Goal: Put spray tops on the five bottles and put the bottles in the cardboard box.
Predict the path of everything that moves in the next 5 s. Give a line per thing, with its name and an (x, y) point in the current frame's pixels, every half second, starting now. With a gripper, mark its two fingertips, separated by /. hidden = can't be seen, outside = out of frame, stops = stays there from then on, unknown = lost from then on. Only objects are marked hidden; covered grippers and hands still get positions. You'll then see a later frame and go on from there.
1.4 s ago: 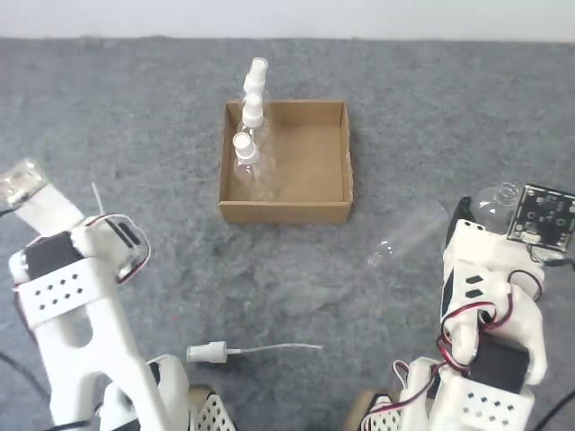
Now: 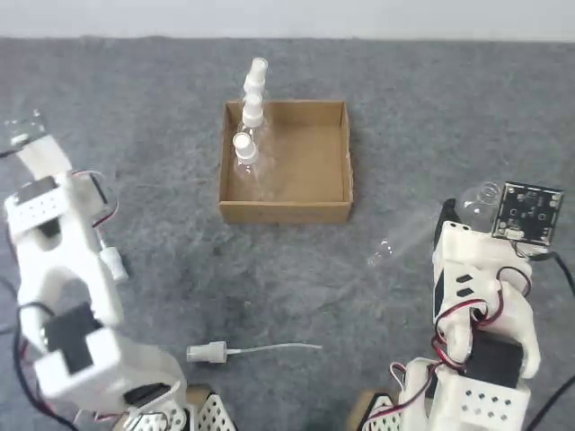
white spray top with tube: (108, 250) (104, 256) (101, 263) (105, 277) (114, 292) (115, 292) (116, 293) (115, 294) (112, 294) (101, 289) (89, 278)
clear plastic bottle: (477, 212) (477, 212) (477, 212) (477, 212) (477, 212) (476, 211) (475, 211) (473, 210) (471, 209) (471, 209) (431, 214)
left gripper: (72, 247)/(97, 241) (61, 257)/(83, 251) (50, 268)/(68, 261) (47, 286)/(64, 282) (63, 300)/(81, 297) (86, 285)/(108, 282) (110, 271)/(134, 268) (112, 275)/(144, 281) (116, 281)/(145, 290) (110, 277)/(133, 286) (101, 264)/(119, 275)
right gripper: (451, 198)/(500, 203) (451, 198)/(500, 203) (451, 198)/(500, 203) (451, 198)/(500, 203) (451, 198)/(500, 203) (449, 198)/(499, 203) (448, 198)/(498, 203) (448, 198)/(496, 202) (446, 197)/(494, 201) (446, 197)/(494, 201) (404, 205)/(454, 203)

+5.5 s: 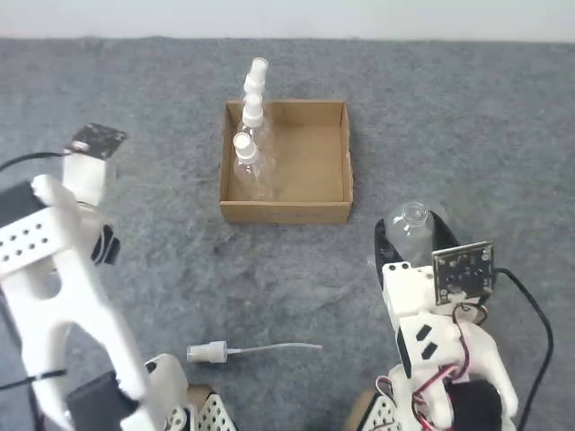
white spray top with tube: (86, 259) (97, 246) (114, 233) (152, 220) (175, 194) (211, 165) (239, 157) (262, 153) (263, 165) (264, 177) (265, 185)
clear plastic bottle: (411, 233) (409, 233) (407, 233) (407, 234) (401, 235) (376, 238) (357, 245) (342, 250) (339, 251) (337, 252) (335, 252)
left gripper: (93, 253)/(112, 262) (97, 219)/(117, 221) (108, 190)/(128, 188) (138, 183)/(161, 182) (150, 162)/(175, 155) (179, 135)/(205, 126) (205, 125)/(235, 117) (226, 119)/(259, 111) (227, 132)/(261, 125) (229, 144)/(263, 138) (230, 154)/(264, 148)
right gripper: (380, 220)/(431, 211) (378, 220)/(428, 211) (376, 221)/(426, 211) (375, 221)/(425, 211) (369, 223)/(418, 212) (347, 228)/(392, 212) (331, 240)/(371, 219) (318, 251)/(354, 225) (315, 252)/(351, 226) (313, 253)/(349, 226) (311, 253)/(348, 226)

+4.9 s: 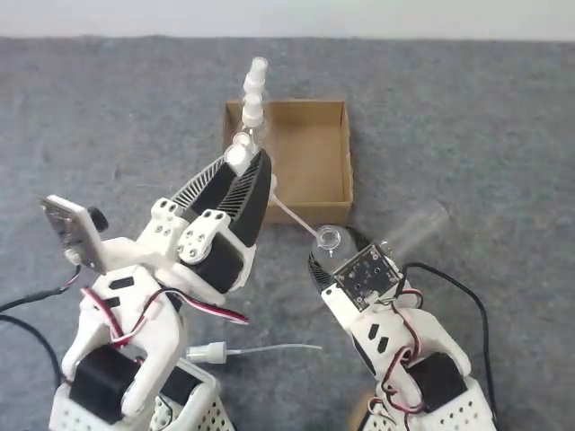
white spray top with tube: (265, 186) (264, 183) (264, 179) (269, 184) (283, 198) (312, 220) (325, 232) (329, 235) (332, 235) (334, 232) (342, 224)
clear plastic bottle: (335, 252) (334, 252) (334, 252) (333, 252) (333, 252) (334, 252) (334, 253) (336, 253) (339, 252) (341, 251) (349, 245)
left gripper: (230, 154)/(264, 149) (228, 151)/(263, 146) (227, 148)/(262, 142) (233, 152)/(267, 146) (251, 165)/(283, 160) (289, 193)/(318, 191) (313, 207)/(339, 214) (324, 209)/(348, 223) (329, 209)/(354, 225) (325, 215)/(357, 234) (323, 224)/(354, 244)
right gripper: (311, 253)/(348, 226) (310, 253)/(347, 226) (310, 252)/(346, 226) (310, 252)/(346, 226) (310, 252)/(346, 226) (310, 253)/(346, 226) (310, 254)/(346, 227) (313, 253)/(349, 226) (317, 251)/(354, 224) (318, 250)/(356, 224) (325, 244)/(363, 217)

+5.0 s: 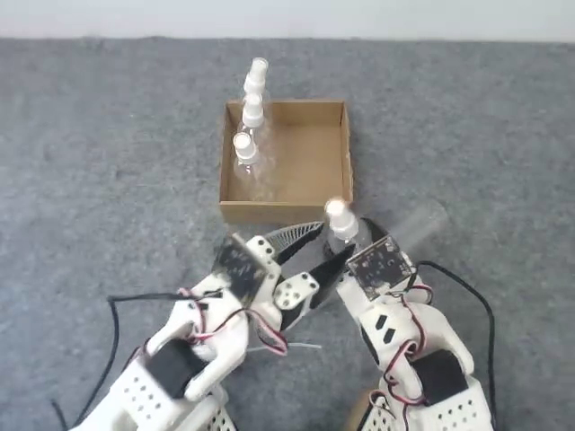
white spray top with tube: (342, 224) (348, 220) (349, 220) (354, 219) (355, 215) (365, 196) (371, 176) (350, 138) (324, 100) (321, 80) (325, 84)
clear plastic bottle: (349, 245) (355, 242) (355, 242) (357, 240) (358, 234) (361, 204) (364, 176) (348, 148) (325, 125) (321, 110) (324, 114)
left gripper: (323, 224)/(354, 244) (305, 226)/(337, 252) (209, 192)/(244, 196) (192, 208)/(199, 209) (193, 212)/(200, 213) stops
right gripper: (325, 244)/(363, 217) (330, 238)/(368, 214) (330, 237)/(368, 214) (331, 234)/(370, 215) (330, 226)/(370, 207) (330, 195)/(373, 176) (332, 167)/(378, 146) (318, 137)/(363, 114) (298, 113)/(341, 93) (298, 100)/(339, 87) (303, 103)/(343, 93)

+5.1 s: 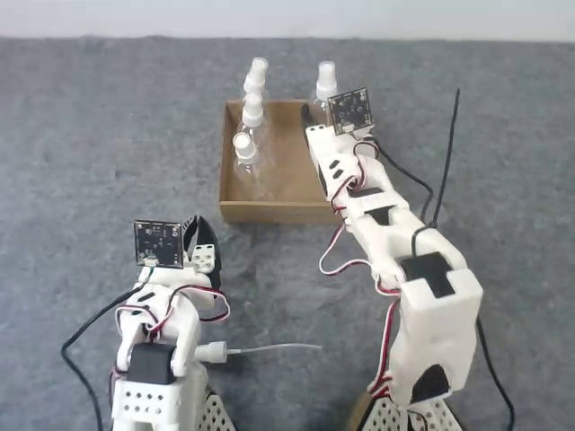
white spray top with tube: (326, 86) (328, 85) (333, 85) (340, 89) (344, 93) (348, 97) (350, 102) (349, 103) (349, 103) (347, 102) (336, 101)
clear plastic bottle: (325, 116) (326, 115) (329, 115) (331, 117) (324, 120) (315, 124) (311, 126) (310, 126) (310, 126) (308, 126) (301, 130)
right gripper: (305, 104)/(344, 95) (308, 103)/(346, 95) (311, 103)/(351, 97) (314, 111)/(357, 105) (318, 120)/(360, 114) (318, 125)/(358, 121) (315, 123)/(350, 125) (313, 115)/(343, 124) (313, 105)/(340, 121) (308, 105)/(332, 119) (307, 102)/(331, 117)

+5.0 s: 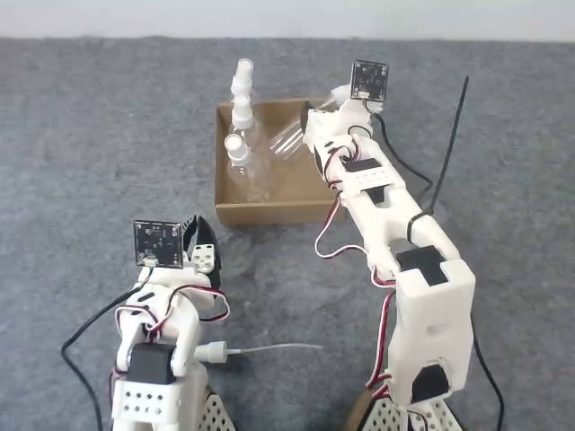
clear plastic bottle: (301, 130) (304, 133) (308, 135) (309, 137) (308, 138) (310, 140) (313, 144) (314, 145) (314, 145) (313, 143) (312, 141)
right gripper: (307, 102)/(331, 117) (311, 103)/(334, 115) (315, 103)/(337, 111) (319, 96)/(341, 99) (324, 95)/(345, 99) (324, 95)/(346, 101) (326, 98)/(350, 110) (315, 120)/(343, 134) (305, 134)/(336, 147) (303, 133)/(332, 148) (301, 131)/(330, 146)

